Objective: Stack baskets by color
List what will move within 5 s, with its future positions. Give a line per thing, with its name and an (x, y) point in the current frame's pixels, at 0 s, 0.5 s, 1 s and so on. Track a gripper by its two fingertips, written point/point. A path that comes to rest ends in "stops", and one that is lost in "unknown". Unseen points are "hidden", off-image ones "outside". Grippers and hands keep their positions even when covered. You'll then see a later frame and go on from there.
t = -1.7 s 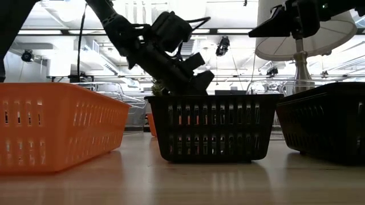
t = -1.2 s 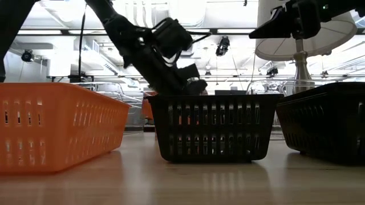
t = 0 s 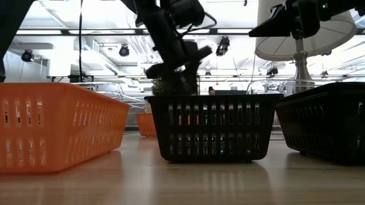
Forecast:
orange plastic basket: (168, 125) (168, 125) (168, 125) (168, 125) (171, 125) (173, 106) (145, 53) (98, 37) (87, 35) (74, 39) (62, 43)
robot's left gripper: (186, 94)/(195, 92) (194, 108)/(209, 104) (195, 120)/(211, 116) (193, 122)/(205, 121) (198, 123)/(199, 123) (185, 100)/(185, 100) (149, 48)/(149, 48) (92, 25)/(92, 25) (82, 13)/(82, 13) outside outside
robot's right gripper: (247, 36)/(247, 36) (247, 36)/(247, 36) (247, 37)/(247, 37) (248, 37)/(248, 37) (248, 38)/(248, 38) (248, 39)/(248, 39) (248, 39)/(248, 39) (247, 18)/(247, 18) (248, 20)/(248, 20) stops

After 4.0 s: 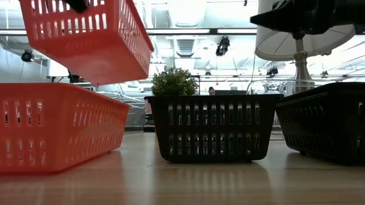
orange plastic basket: (87, 35) (74, 39) (62, 43) (51, 48) (52, 57) (52, 67) (52, 75) (52, 75) (53, 76) (59, 73) (62, 82)
robot's left gripper: (82, 13)/(82, 13) outside outside (14, 14)/(14, 14) (21, 21)/(15, 19) (28, 4)/outside outside (43, 34)/(8, 16) (35, 43)/(18, 36) (38, 27)/(37, 27) (49, 47)/(49, 47)

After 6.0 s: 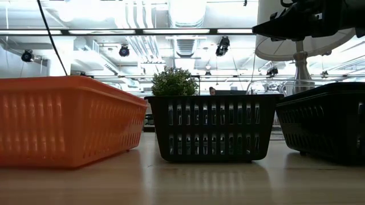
clear plastic bin: (106, 109) (106, 109) (106, 109) (106, 109) (106, 109) (106, 108) (107, 108) (112, 108) stops
robot's left gripper: outside (137, 20)/(137, 20) (103, 59)/(103, 59) (72, 92)/(72, 92) (71, 101)/(70, 102) (65, 108)/(61, 109) (69, 100)/(65, 102) (69, 95)/(65, 93) (66, 106)/(59, 108) (70, 117)/(64, 119) (69, 117)/(68, 117)
robot's right gripper: (251, 30)/(251, 30) (250, 33)/(250, 33) (250, 38)/(250, 38) (250, 39)/(250, 39) (250, 39)/(250, 39) (251, 41)/(251, 41) (251, 41)/(251, 41) (250, 43)/(250, 43) (250, 44)/(250, 44) (251, 47)/(251, 47) (251, 47)/(251, 47)

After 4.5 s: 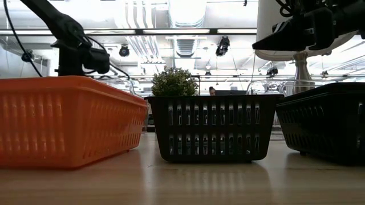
orange plastic basket: hidden hidden hidden (107, 65) (148, 37) (164, 26) (159, 17) (93, 16) (64, 22) (70, 28) (72, 34)
robot's left gripper: (70, 117)/(64, 119) (69, 117)/(68, 117) (74, 89)/(74, 89) (94, 58)/(94, 58) (130, 32)/(130, 32) (149, 9)/(148, 9) outside outside outside outside outside

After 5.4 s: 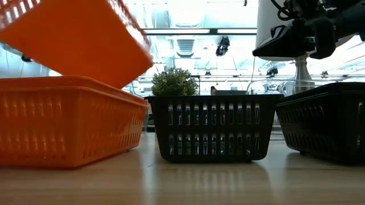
orange plastic basket: (73, 39) (63, 105) (63, 108) stops
robot's left gripper: outside outside (126, 11)/(119, 12) outside outside outside stops
robot's right gripper: (251, 54)/(251, 54) (251, 54)/(251, 54) (253, 52)/(253, 52) (244, 32)/(244, 32) (226, 9)/(226, 9) (227, 8)/(226, 9) (256, 63)/(233, 60) (249, 66)/(228, 63) (244, 78)/(219, 73) (262, 102)/(234, 97) (247, 116)/(227, 111)

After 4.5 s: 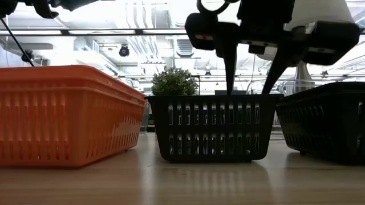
black plastic basket: (214, 128) (210, 127) (181, 127) (183, 77) (184, 28) (253, 36) (322, 43) (327, 70) (331, 98) (334, 114) (334, 114)
robot's right gripper: (262, 102)/(234, 97) (247, 116)/(227, 111) (236, 114)/(236, 114) (229, 77)/(229, 77) (207, 13)/(207, 13) outside outside outside outside (293, 31)/(293, 31) (235, 41)/(235, 41)

